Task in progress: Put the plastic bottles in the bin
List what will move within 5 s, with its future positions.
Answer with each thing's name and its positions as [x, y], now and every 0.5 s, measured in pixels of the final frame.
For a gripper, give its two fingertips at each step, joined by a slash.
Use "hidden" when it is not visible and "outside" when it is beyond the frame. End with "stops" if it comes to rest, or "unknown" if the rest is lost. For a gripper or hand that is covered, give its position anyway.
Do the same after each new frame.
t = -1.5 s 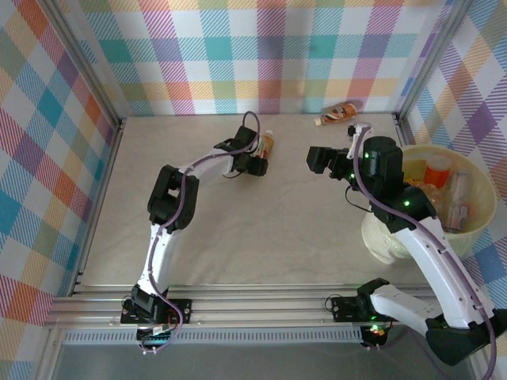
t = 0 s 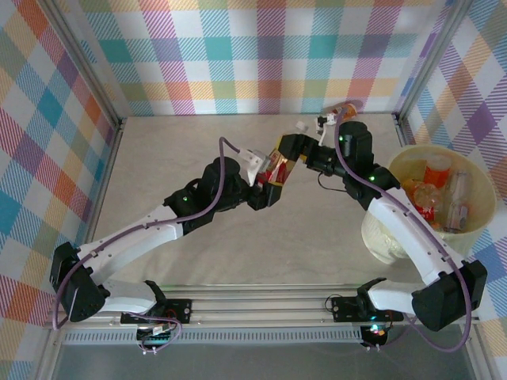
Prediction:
tea bottle with red and yellow label: [282, 160] [328, 152] [374, 144] [420, 136] [439, 161] [458, 186] [448, 208] [434, 215] stops
robot's left gripper: [266, 175]/[281, 186] [265, 177]/[280, 187] [261, 173]/[287, 188] [255, 171]/[282, 185] [264, 170]/[290, 183] [267, 168]/[293, 180] [270, 166]/[296, 178] [267, 171]/[293, 182] [264, 171]/[290, 182] stops
robot's right gripper: [277, 143]/[294, 150] [279, 149]/[291, 155] [299, 144]/[313, 147] [410, 124]/[437, 128] [459, 154]/[488, 159] [441, 174]/[470, 173] [414, 182]/[454, 183] [394, 166]/[434, 171] [407, 193]/[436, 199] [418, 195]/[451, 201] [415, 192]/[446, 199]

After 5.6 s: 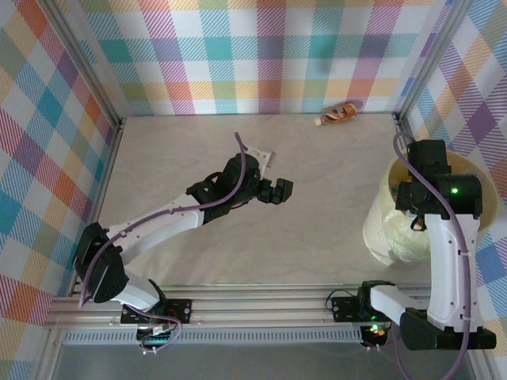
tea bottle with red and yellow label: [437, 219] [436, 220] [436, 220] [436, 220] [436, 220] [436, 220] [446, 223] [462, 229] [471, 232] stops
small brown-labelled bottle: [337, 115] [337, 115] [337, 115] [337, 115] [337, 115] [337, 115] [336, 116] [335, 118] [329, 121] [315, 126] [301, 131]
bin with pale yellow liner: [433, 207] [433, 207] [433, 207] [433, 207] [433, 207] [433, 207] [437, 209] [445, 213] [449, 215] stops
robot's left gripper: [261, 173]/[287, 183] [241, 174]/[269, 178] [220, 180]/[248, 177] [216, 188]/[243, 183] [219, 189]/[246, 184] [225, 185]/[251, 180] [232, 180]/[258, 176] [240, 177]/[264, 172] [241, 177]/[265, 172] [242, 179]/[265, 173] [242, 183]/[265, 176]
robot's right gripper: [411, 200]/[438, 203] [367, 148]/[392, 152] [266, 130]/[290, 130] [283, 119]/[307, 129] [308, 115]/[325, 127] [312, 112]/[324, 124] [320, 104]/[327, 116] [340, 105]/[353, 121] [344, 102]/[358, 118] [323, 119]/[337, 133] [300, 124]/[319, 130]

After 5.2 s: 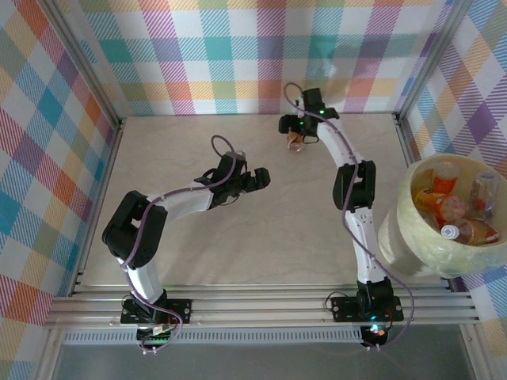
small brown-labelled bottle: [295, 133] [291, 124] [286, 115] [339, 131] [407, 154] [409, 170] [419, 181] [399, 184] [407, 191] [416, 198] [421, 203]
robot's left gripper: [241, 183]/[264, 176] [239, 184]/[262, 178] [240, 183]/[262, 177] [251, 175]/[270, 171] [270, 174]/[284, 175] [270, 174]/[284, 174] [273, 181]/[288, 179] stops
robot's right gripper: [284, 128]/[305, 130] [285, 148]/[299, 148] [284, 140]/[298, 138] [325, 132]/[343, 128] [399, 176]/[423, 177] [392, 195]/[415, 201] [398, 199]/[417, 212] [383, 185]/[397, 206] [398, 181]/[401, 200] [410, 180]/[410, 200] [412, 187]/[410, 213]

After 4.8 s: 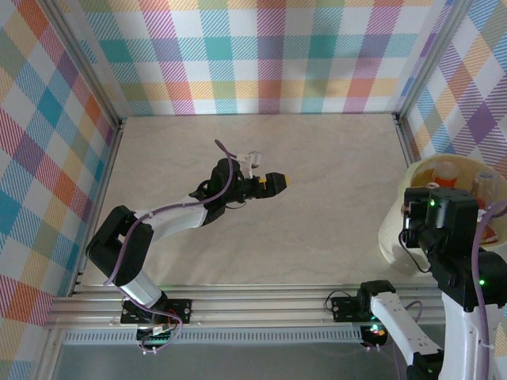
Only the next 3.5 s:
robot's left gripper: [272, 183]/[288, 181] [271, 185]/[288, 182] [266, 182]/[284, 179] [179, 165]/[207, 158] [152, 193]/[179, 187] [157, 199]/[183, 195] [157, 192]/[184, 188] [157, 192]/[184, 188]
robot's right gripper: [412, 192]/[410, 213] [414, 180]/[412, 209] [376, 124]/[392, 150] [300, 158]/[326, 159] [306, 178]/[331, 173] [317, 193]/[343, 189] [318, 188]/[343, 183] [324, 185]/[349, 182]

